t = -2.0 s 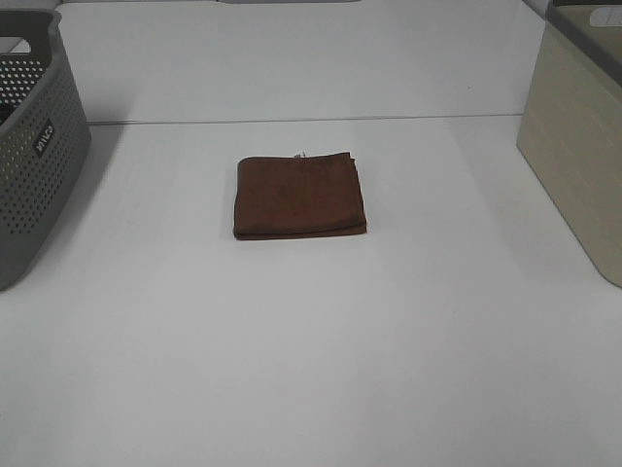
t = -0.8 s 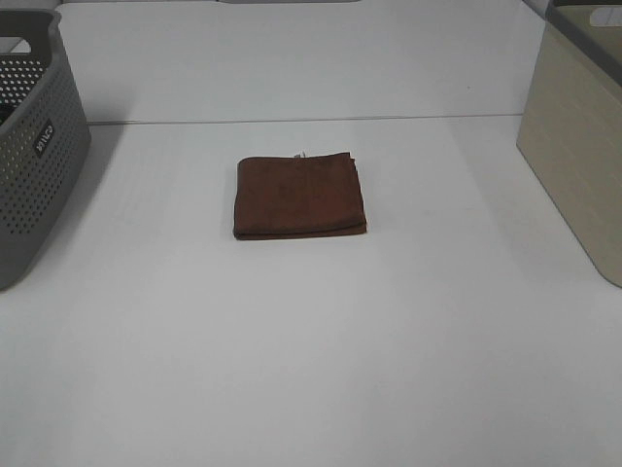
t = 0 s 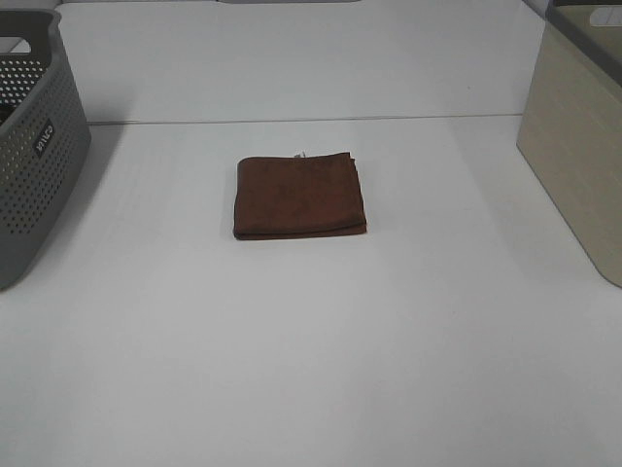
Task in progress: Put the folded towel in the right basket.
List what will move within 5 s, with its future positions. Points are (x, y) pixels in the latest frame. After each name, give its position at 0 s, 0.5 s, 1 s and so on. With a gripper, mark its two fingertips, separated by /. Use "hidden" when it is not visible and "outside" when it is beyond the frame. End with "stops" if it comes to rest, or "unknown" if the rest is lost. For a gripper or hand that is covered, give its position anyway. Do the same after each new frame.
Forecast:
black robot gripper: outside outside outside outside outside outside outside outside (381, 117)/(432, 124) (345, 170)/(388, 186) (330, 177)/(369, 195)

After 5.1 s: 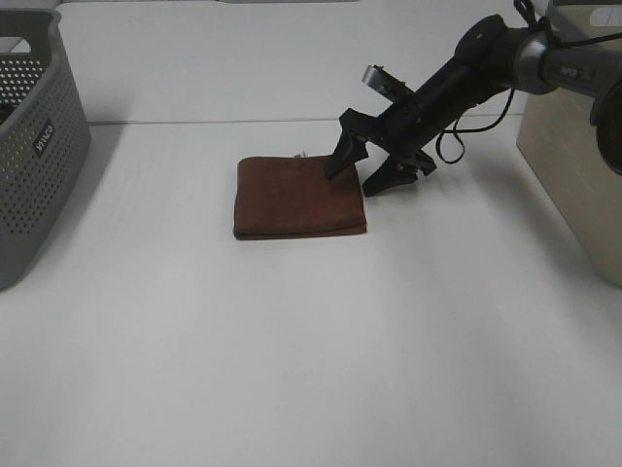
folded brown towel: (299, 197) (297, 197) (339, 134) (415, 27) hidden hidden hidden hidden hidden hidden hidden
black robot gripper: (328, 178)/(366, 196) (332, 193)/(341, 196) outside outside outside outside outside outside outside outside outside

